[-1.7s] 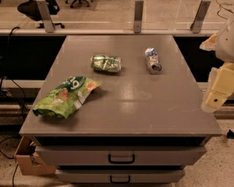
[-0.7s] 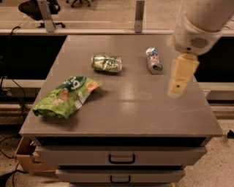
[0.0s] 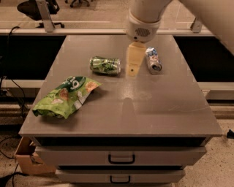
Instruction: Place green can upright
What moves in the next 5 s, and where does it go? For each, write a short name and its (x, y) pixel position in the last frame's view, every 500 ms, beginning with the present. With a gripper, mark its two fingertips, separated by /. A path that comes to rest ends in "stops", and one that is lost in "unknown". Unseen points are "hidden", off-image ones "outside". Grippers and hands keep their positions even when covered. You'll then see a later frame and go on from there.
green can: (105, 66) (106, 65) (106, 65) (106, 66) (106, 66) (106, 66) (106, 65) (106, 62) (106, 60) (108, 54) (112, 52)
robot gripper: (131, 77)/(131, 43) (118, 75)/(119, 44) (105, 72)/(107, 45) (103, 74)/(104, 48) (102, 75)/(103, 50) (102, 74)/(102, 52) (101, 72)/(102, 55) (101, 69)/(102, 57) (101, 66)/(102, 54) (102, 60)/(105, 48) (105, 57)/(109, 46)

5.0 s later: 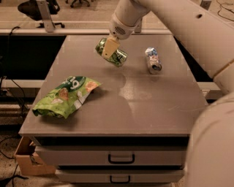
green can: (112, 52) (115, 57) (115, 54) (114, 49) (113, 48) (112, 49) (111, 52) (110, 55) (110, 56) stops
robot gripper: (105, 57)/(109, 46) (108, 60)/(111, 48) (108, 57)/(111, 45) (107, 51)/(110, 39) (106, 49)/(110, 37) (105, 50)/(109, 38) (104, 53)/(109, 41) (104, 55)/(109, 43) (104, 56)/(110, 45) stops

